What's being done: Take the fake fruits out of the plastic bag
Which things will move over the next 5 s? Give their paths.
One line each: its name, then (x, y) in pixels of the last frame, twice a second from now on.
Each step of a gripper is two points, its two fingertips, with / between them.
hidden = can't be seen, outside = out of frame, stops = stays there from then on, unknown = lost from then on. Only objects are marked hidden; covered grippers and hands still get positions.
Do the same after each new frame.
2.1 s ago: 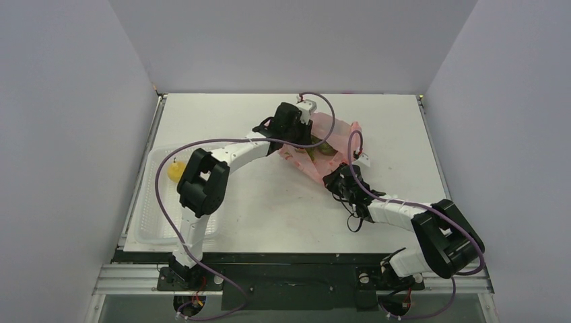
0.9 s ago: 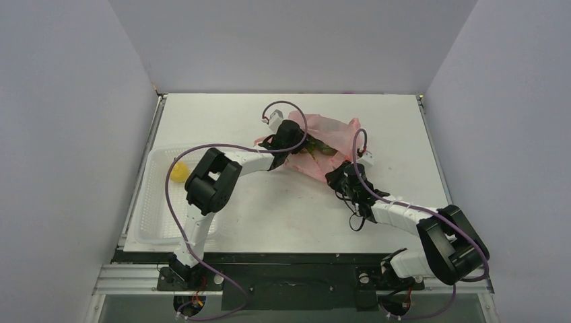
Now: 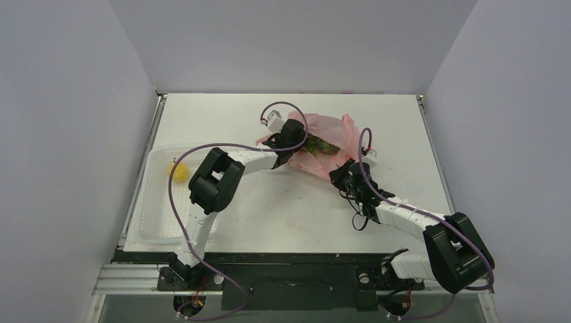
green melon: (324, 145) (325, 145) (326, 147) (324, 151) (322, 158) (321, 161) (318, 161) (313, 162) (313, 162) (313, 163) (312, 152)
robot's left gripper: (301, 139)/(306, 134) (304, 136)/(307, 132) (305, 137)/(306, 136) (309, 137)/(310, 135) (306, 144)/(308, 143) (305, 145)/(307, 145) (303, 148)/(305, 148) (303, 152)/(305, 152) (306, 151)/(308, 151) (311, 147)/(313, 148) (312, 127)/(314, 127)
robot's right gripper: (331, 173)/(332, 173) (331, 173)/(332, 173) (336, 172)/(337, 173) (333, 174)/(339, 175) (322, 143)/(338, 148) (306, 138)/(319, 149) (309, 111)/(315, 128) (301, 103)/(301, 105) (306, 95)/(306, 97) (316, 101)/(321, 112) (319, 137)/(329, 142)

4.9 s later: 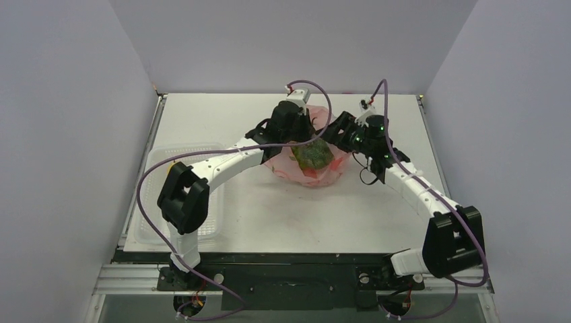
green melon: (311, 154) (317, 139) (302, 127) (239, 148) (199, 175) (200, 180) (194, 182) (178, 188) (171, 193) stops
robot's left gripper: (312, 129)/(314, 130) (315, 112)/(317, 112) (293, 94)/(295, 94) (193, 138)/(196, 138) (180, 155)/(182, 153) (179, 163)/(193, 155) (187, 137)/(203, 129) (285, 146)/(296, 146) (311, 151)/(321, 151) (314, 156)/(324, 156) (297, 150)/(313, 153)
robot's right gripper: (318, 132)/(328, 137) (331, 156)/(339, 160) (330, 155)/(338, 158) (326, 157)/(334, 159) (326, 156)/(335, 158) (323, 157)/(332, 159) (316, 163)/(323, 163) (302, 188)/(306, 188) (313, 172)/(321, 173) (336, 176)/(344, 178) (343, 181)/(351, 182)

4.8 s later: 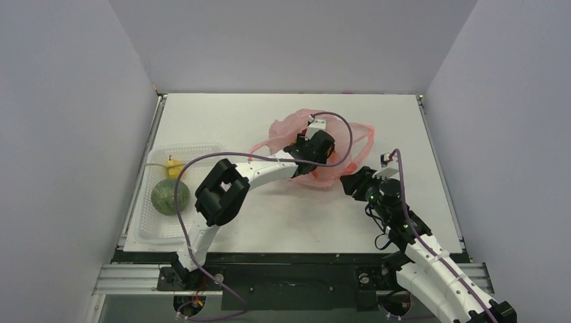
green grape bunch: hidden hidden hidden hidden hidden (296, 135) (238, 142) (198, 163) (200, 174) (201, 181) (201, 179)
robot's left gripper: (305, 154)/(319, 156) (292, 148)/(308, 151) (306, 149)/(309, 150) (317, 145)/(321, 147) (327, 128)/(331, 129) (301, 118)/(305, 118) (267, 145)/(271, 145) (192, 143)/(197, 142) (197, 166)/(204, 165) (195, 161)/(208, 158) (248, 140)/(260, 140)

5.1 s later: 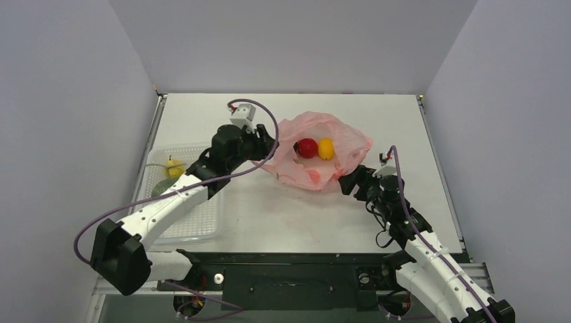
robot's left gripper: (266, 141)/(278, 142) (310, 148)/(321, 151) (311, 148)/(328, 155) (303, 145)/(321, 154) (298, 145)/(315, 154) (306, 133)/(324, 141) (319, 136)/(320, 137) (320, 146)/(321, 147) (295, 136)/(296, 136) (293, 138)/(301, 139) (309, 146)/(324, 151)
robot's right gripper: (339, 178)/(356, 181) (340, 173)/(356, 176) (346, 174)/(351, 175) (347, 172)/(348, 172) (347, 172)/(348, 172) (347, 172)/(348, 172) (347, 172)/(348, 172) (350, 170)/(351, 171) (351, 172)/(352, 172) (348, 173)/(350, 174) (339, 172)/(354, 175)

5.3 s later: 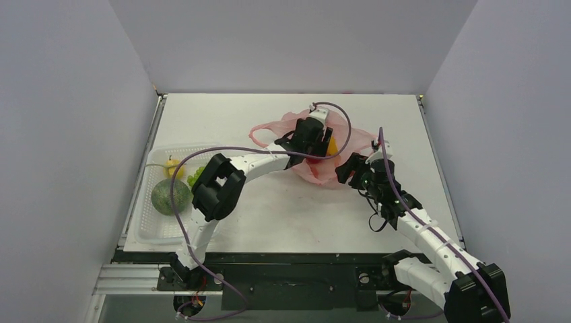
pink plastic bag: (322, 148) (323, 145) (321, 148) (318, 150) (317, 149) (315, 150) (313, 151) (311, 152) stops
round red fruit: (315, 154) (318, 155) (313, 159) (312, 158) (310, 149) (254, 150) (216, 186) (208, 201) (205, 210) (204, 211) hidden
robot's left gripper: (307, 140)/(324, 145) (312, 146)/(327, 151) (309, 151)/(323, 157) (309, 146)/(324, 151) (310, 140)/(326, 145) (258, 128)/(276, 132) (204, 176)/(223, 173) (193, 199)/(212, 194) (192, 199)/(212, 191) (217, 183)/(232, 177) (257, 177)/(274, 177)
robot's right gripper: (337, 169)/(353, 172) (336, 166)/(352, 170) (339, 163)/(356, 167) (336, 159)/(354, 164) (335, 160)/(353, 164) (345, 162)/(347, 162) (344, 163)/(346, 164) (342, 166)/(343, 166) (334, 168)/(336, 168) (331, 170)/(332, 170) (330, 173)/(331, 173)

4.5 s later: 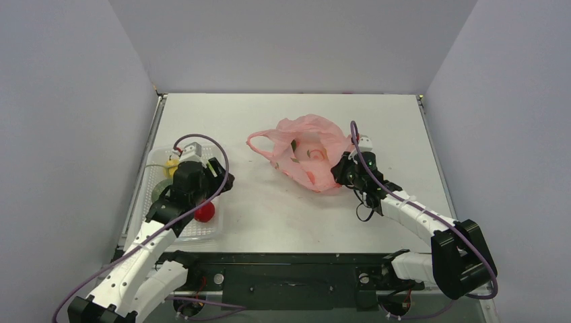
pink plastic bag: (308, 153) (308, 154) (313, 168) (316, 168) (317, 165) (318, 164) (321, 163) (323, 161) (323, 163) stops
yellow-orange lemon: hidden hidden hidden hidden (330, 158) hidden hidden (338, 152) (334, 159) (322, 167) (241, 168)
robot's left gripper: (217, 182)/(233, 177) (258, 177)/(275, 177) (307, 178)/(322, 182) (310, 174)/(323, 177) (318, 163)/(331, 165) (324, 157)/(338, 158) (327, 155)/(346, 155) (338, 155)/(347, 155) (328, 154)/(339, 156) (313, 180)/(325, 182) (238, 176)/(252, 176)
robot's right gripper: (331, 170)/(332, 170) (330, 173)/(331, 173) (336, 193)/(338, 194) (342, 180)/(360, 185) (352, 171)/(353, 171) (355, 172)/(356, 173) (352, 173)/(353, 173) (352, 175)/(353, 175) (353, 183)/(354, 183) (355, 179)/(356, 179) (349, 184)/(350, 184)

